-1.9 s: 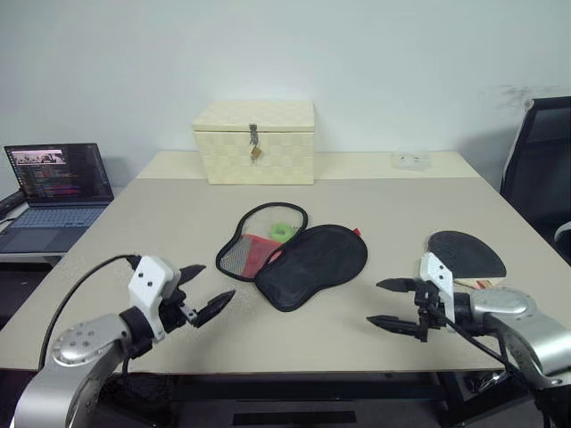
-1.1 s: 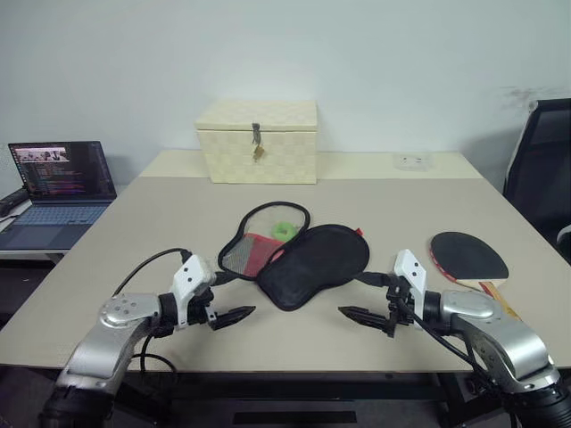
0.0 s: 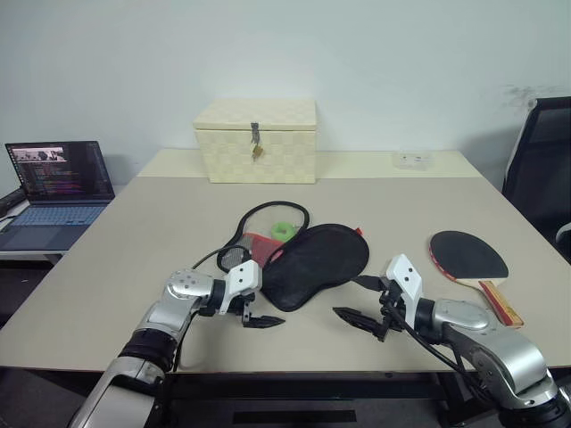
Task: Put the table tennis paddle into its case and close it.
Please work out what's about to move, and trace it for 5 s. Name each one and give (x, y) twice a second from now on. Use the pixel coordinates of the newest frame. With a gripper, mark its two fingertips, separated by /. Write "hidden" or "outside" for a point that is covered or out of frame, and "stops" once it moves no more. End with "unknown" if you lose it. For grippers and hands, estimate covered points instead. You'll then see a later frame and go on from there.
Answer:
black and red paddle case: (291, 255) (295, 257) (301, 258) (310, 254) (312, 251) (312, 249) (310, 248) (302, 249) (317, 257) (330, 259) (333, 259)
left gripper: (275, 287)/(285, 321) (278, 289)/(288, 321) (304, 296)/(313, 313) (330, 288)/(336, 296) (324, 275)/(330, 286) (284, 267)/(296, 284) (253, 259)/(265, 283) (260, 254)/(268, 283) (267, 262)/(273, 292) (269, 261)/(276, 293) (271, 261)/(278, 293)
right gripper: (351, 279)/(333, 309) (359, 279)/(339, 308) (372, 278)/(353, 307) (380, 281)/(361, 309) (376, 279)/(360, 303) (361, 269)/(352, 284) (346, 262)/(342, 268) (341, 263)/(339, 267) (368, 273)/(366, 276) (385, 271)/(383, 274) (412, 255)/(388, 262)

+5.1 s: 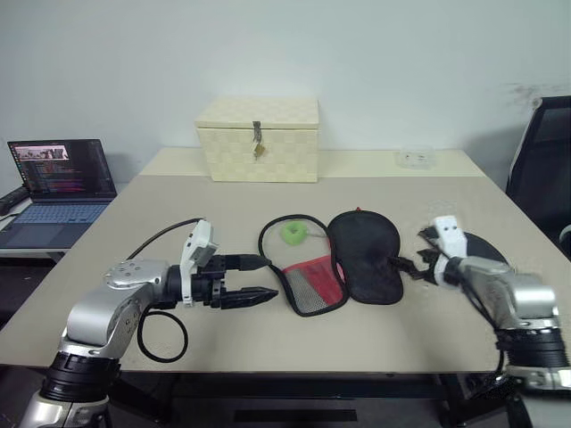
table tennis paddle: (476, 266) (469, 264) (449, 243) (428, 221) (387, 211) (374, 225) (365, 237) (361, 245) (361, 245) (361, 245) (371, 245)
left gripper: (271, 261)/(278, 292) (309, 261)/(313, 297) (300, 264)/(305, 299) (292, 267)/(298, 301) (284, 271)/(291, 303) (275, 267)/(284, 299) (268, 263)/(278, 295) (269, 263)/(278, 295) (262, 263)/(267, 281) (255, 264)/(256, 267) (296, 246)/(297, 250)
right gripper: (418, 251)/(389, 259) (500, 276)/(470, 279) (473, 259)/(449, 263) (446, 243)/(429, 247) (402, 237)/(391, 241) (388, 249)/(377, 252) (377, 259)/(366, 261) (373, 251)/(350, 256) (374, 243)/(352, 260) (375, 236)/(355, 264) (389, 241)/(368, 269)

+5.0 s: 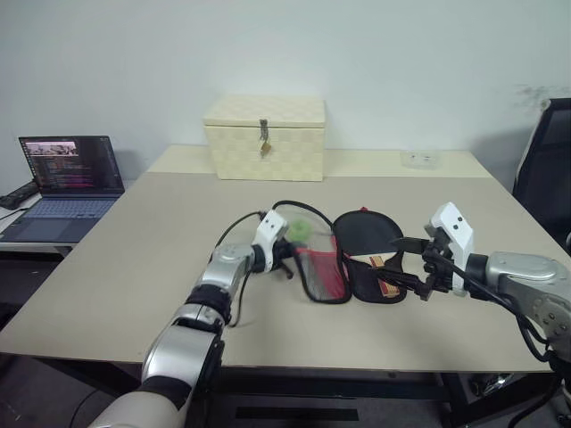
black and red paddle case: (341, 254) (357, 251) (364, 251) (367, 251) (365, 252) (351, 253) (341, 254) (311, 268) (302, 293) (303, 304) (304, 306)
table tennis paddle: (371, 245) (365, 245) (365, 245) (368, 245) (366, 245) (353, 246) (342, 248) (313, 259) (303, 280) (305, 290) (306, 291)
green ring zipper pull: (298, 231) hidden hidden (294, 231) (292, 231) (282, 235) (274, 237) (260, 237) (258, 243) stops
left gripper: (299, 244)/(300, 249) (324, 220)/(325, 223) (307, 221)/(308, 224) (280, 227)/(281, 229) (279, 225)/(280, 227) (278, 227)/(279, 230) (271, 237)/(271, 240) (270, 281)/(270, 284) (259, 302)/(259, 305) (254, 305)/(254, 309) (249, 290)/(249, 293)
right gripper: (390, 242)/(369, 269) (409, 234)/(385, 253) (404, 246)/(387, 252) (385, 260)/(381, 256) (380, 263)/(377, 260) (368, 263)/(365, 260) (359, 264)/(357, 261) (329, 279)/(326, 276) (314, 305)/(312, 303) (317, 316)/(314, 313) (321, 298)/(312, 304)

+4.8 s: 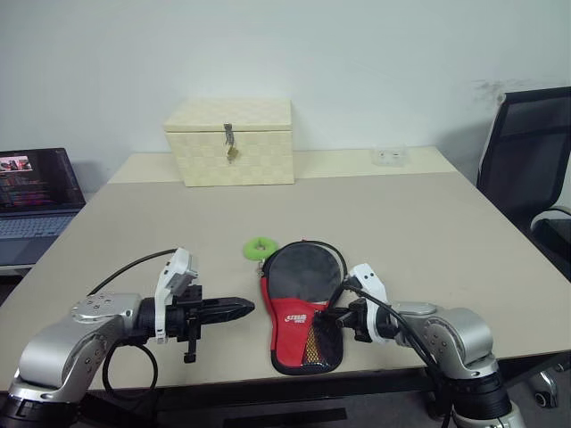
black and red paddle case: (304, 306) (304, 306) (309, 305) (313, 304) (312, 303) (311, 301) (313, 300) (318, 300) (319, 300) (322, 299) (325, 297)
table tennis paddle: (306, 291) (306, 291) (311, 290) (315, 289) (314, 288) (313, 287) (315, 286) (321, 286) (322, 286) (327, 285) (330, 285)
green ring zipper pull: (260, 247) (260, 247) (268, 245) (273, 243) (272, 241) (271, 239) (280, 223) hidden hidden hidden hidden
left gripper: (254, 304)/(254, 308) (242, 273)/(243, 276) (237, 244)/(251, 253) (247, 237)/(270, 250) (262, 243)/(277, 252) (269, 246)/(272, 249) (278, 229)/(280, 232) (297, 223)/(300, 226) (309, 223)/(311, 226) (324, 223)/(326, 226) (333, 222)/(336, 225)
right gripper: (319, 317)/(316, 314) (323, 277)/(309, 292) (318, 263)/(297, 285) (314, 266)/(293, 287) (312, 267)/(290, 287) (308, 272)/(288, 292) (314, 279)/(293, 299) (316, 292)/(295, 312) (317, 300)/(294, 321) stops

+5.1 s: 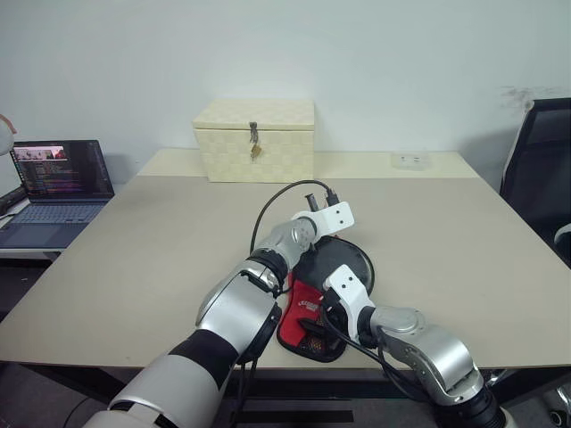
black and red paddle case: (326, 297) (326, 297) (323, 298) (321, 299) (320, 298) (317, 297) (307, 300) (292, 311) (289, 312) (294, 309) (297, 309)
table tennis paddle: (330, 284) (330, 284) (327, 285) (326, 285) (325, 284) (321, 284) (311, 287) (294, 297) (290, 297) (296, 295) (299, 294)
green ring zipper pull: hidden hidden (352, 229) (340, 235) (338, 233) (335, 233) (327, 233) (302, 238) stops
left gripper: (335, 222)/(337, 225) (344, 221)/(346, 224) (355, 228)/(359, 232) (295, 193)/(315, 202) (239, 215)/(252, 226) (237, 222)/(253, 236) (236, 230)/(253, 243) (238, 230)/(255, 245) (242, 232)/(258, 248) (258, 240)/(275, 257) (283, 265)/(298, 287)
right gripper: (319, 300)/(297, 320) (318, 301)/(296, 321) (317, 301)/(295, 321) (319, 301)/(297, 324) (340, 267)/(316, 282) (344, 261)/(338, 255) (338, 260)/(335, 257) (319, 262)/(315, 259) (316, 260)/(310, 259) (332, 247)/(313, 259) (348, 236)/(327, 253)

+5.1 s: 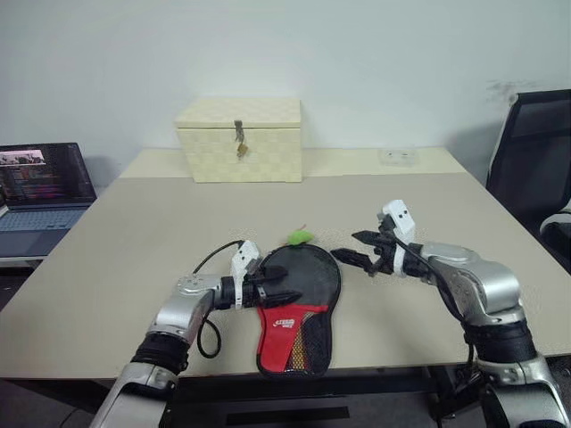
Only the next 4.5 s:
black and red paddle case: (297, 309) (302, 309) (302, 309) (304, 309) (309, 309) (312, 309) (319, 309) (326, 310) (331, 311) (334, 311)
table tennis paddle: (299, 294) (303, 294) (303, 294) (305, 294) (310, 294) (314, 294) (322, 295) (329, 296) (333, 296) (336, 297)
green ring zipper pull: (300, 237) (304, 238) (304, 238) (308, 238) (318, 236) (346, 235) (382, 262) (393, 319) (385, 377) (379, 413)
left gripper: (288, 271)/(302, 294) (292, 268)/(306, 292) (291, 268)/(305, 292) (293, 269)/(307, 292) (297, 269)/(312, 292) (300, 270)/(315, 292) (308, 269)/(322, 292) (314, 269)/(328, 291) (319, 269)/(333, 291) (322, 268)/(336, 291)
right gripper: (352, 235)/(330, 251) (317, 224)/(312, 245) (305, 231)/(299, 243) (304, 236)/(302, 241) (317, 233)/(315, 238) (347, 233)/(345, 236) (383, 261)/(382, 265) (395, 321)/(392, 326) (390, 378)/(387, 384) (385, 410)/(383, 416)

